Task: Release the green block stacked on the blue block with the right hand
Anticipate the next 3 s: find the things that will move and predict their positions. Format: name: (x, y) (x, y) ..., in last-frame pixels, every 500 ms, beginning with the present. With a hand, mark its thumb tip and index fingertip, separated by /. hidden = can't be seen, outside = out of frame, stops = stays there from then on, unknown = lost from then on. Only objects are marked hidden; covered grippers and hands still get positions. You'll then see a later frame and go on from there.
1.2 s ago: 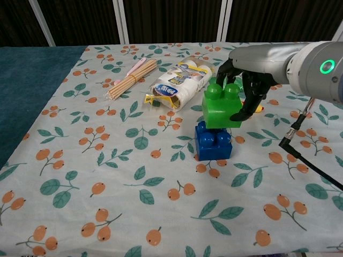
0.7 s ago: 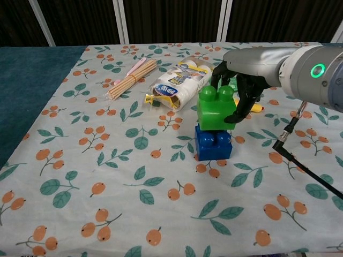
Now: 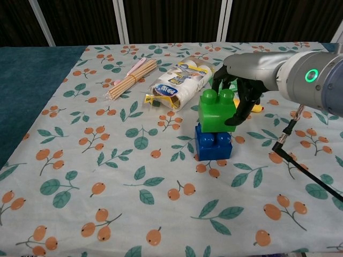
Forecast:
green block: (217, 111) (216, 115) (215, 120) (216, 121) stops
blue block: (213, 141) (214, 144) (216, 147) (217, 148) stops
five-fingered robot hand: (226, 123)/(214, 94) (224, 127)/(213, 99) (224, 131)/(213, 103) (224, 133)/(214, 105) (227, 134)/(211, 95) (239, 125)/(215, 66) outside

